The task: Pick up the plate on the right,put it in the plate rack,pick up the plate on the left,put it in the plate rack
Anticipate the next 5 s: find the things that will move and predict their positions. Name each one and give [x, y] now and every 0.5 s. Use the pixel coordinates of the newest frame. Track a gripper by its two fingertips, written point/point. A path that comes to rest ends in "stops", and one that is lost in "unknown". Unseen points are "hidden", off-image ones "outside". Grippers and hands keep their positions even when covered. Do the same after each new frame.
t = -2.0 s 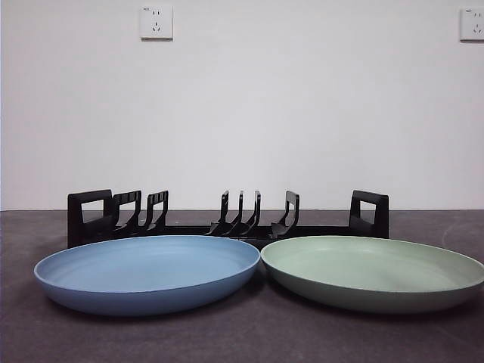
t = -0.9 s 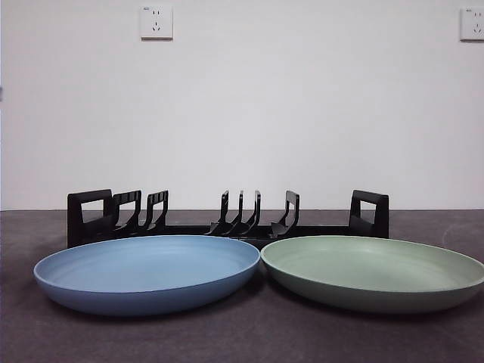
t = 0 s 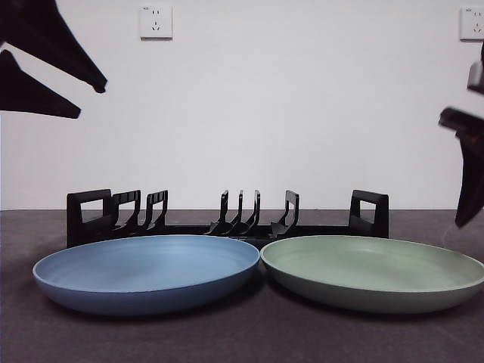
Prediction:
green plate: [374, 273] [374, 273] [375, 267] [378, 213] [370, 170] [362, 147] [353, 145] [290, 114] [196, 69] [159, 84] [148, 131]
left gripper: [102, 88]/[78, 113] [134, 70]/[108, 91] [147, 68]/[124, 86] [209, 79]/[195, 89] [299, 130]/[302, 127] [328, 160]/[336, 151] [325, 167]/[332, 158] [298, 112]/[299, 102] [210, 28]/[200, 22] [167, 40]/[158, 38] [156, 87]/[147, 84]
right gripper: [459, 225]/[482, 238] [446, 268]/[478, 281] [456, 259]/[467, 269] [463, 203]/[472, 212] [458, 162]/[468, 170] [454, 140]/[464, 147] [448, 119]/[462, 129] [410, 11]/[450, 42] outside outside [464, 0]/[478, 8]

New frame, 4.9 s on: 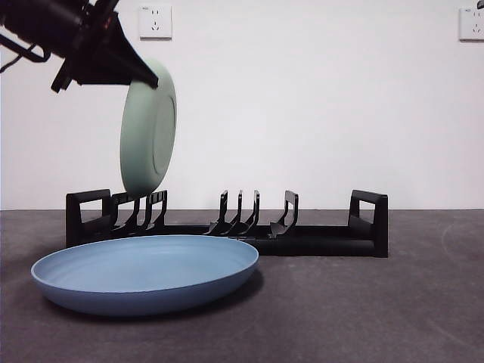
green plate: [148, 128] [144, 157] [138, 169] [143, 171] stops
blue plate: [147, 274] [147, 274] [147, 274] [147, 274] [147, 274] [147, 274] [148, 274] [168, 265] [199, 137] [232, 122] [272, 140]
left gripper: [156, 84]/[147, 81] [154, 111]/[145, 109] [151, 125]/[142, 122] [155, 100]/[132, 117] [160, 2]/[132, 33] outside outside outside [239, 79]/[254, 66] [249, 171]/[258, 162] [276, 150]/[281, 141]
right gripper: [465, 0]/[478, 8] [457, 0]/[476, 14] [456, 0]/[474, 17] [436, 5]/[457, 27] [345, 28]/[379, 70] [260, 188]/[294, 213] [240, 262]/[263, 274] [274, 255]/[283, 257] [304, 140]/[313, 146] [331, 106]/[343, 114] [346, 61]/[376, 85]

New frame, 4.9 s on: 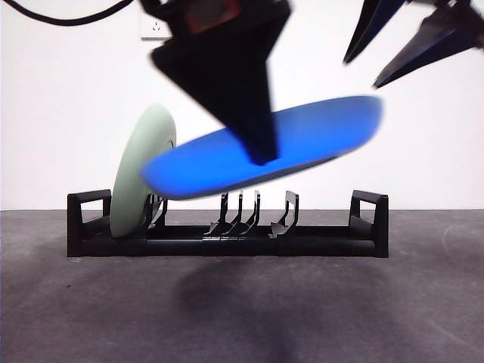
blue plate: [262, 147] [340, 89] [282, 62] [279, 92] [278, 138] [275, 167] [285, 174] stops
left gripper: [262, 162]/[269, 154] [371, 64]/[363, 55] [295, 1]/[286, 1] [290, 36]/[281, 36] [290, 84]/[281, 85] [292, 118]/[283, 118] [306, 120]/[282, 135] [311, 29]/[287, 52] outside [35, 33]/[0, 49] [14, 27]/[0, 44]

